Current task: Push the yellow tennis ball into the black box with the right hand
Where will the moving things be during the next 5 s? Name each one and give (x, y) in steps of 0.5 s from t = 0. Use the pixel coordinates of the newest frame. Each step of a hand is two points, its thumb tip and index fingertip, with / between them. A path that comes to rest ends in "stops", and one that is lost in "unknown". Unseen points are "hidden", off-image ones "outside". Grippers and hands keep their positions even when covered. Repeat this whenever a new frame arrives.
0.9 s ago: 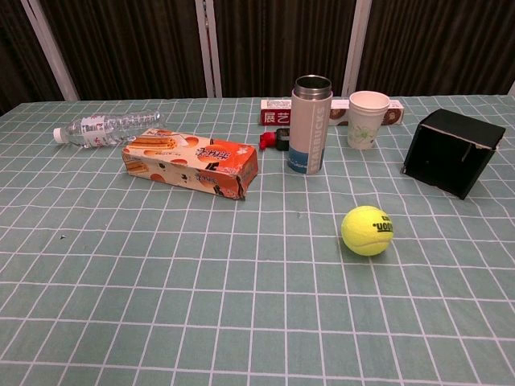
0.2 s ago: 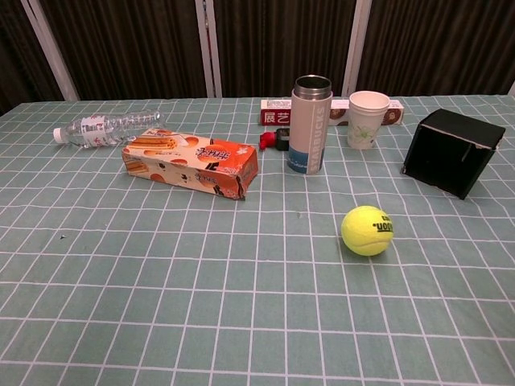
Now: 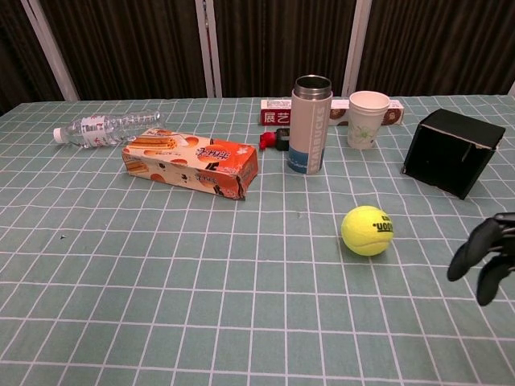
yellow tennis ball: (367, 231) (367, 231) (367, 231) (367, 229) (368, 222) (371, 205) (380, 192) hidden hidden hidden hidden
black five-fingered robot hand: (513, 261)/(495, 217) (466, 282)/(367, 236) (418, 267)/(348, 232) (384, 260)/(334, 233) (360, 244)/(325, 225) (363, 207)/(331, 194) (356, 185)/(331, 175) (356, 174)/(336, 164) (379, 166)/(360, 154) (405, 160)/(385, 146) (418, 162)/(389, 144)

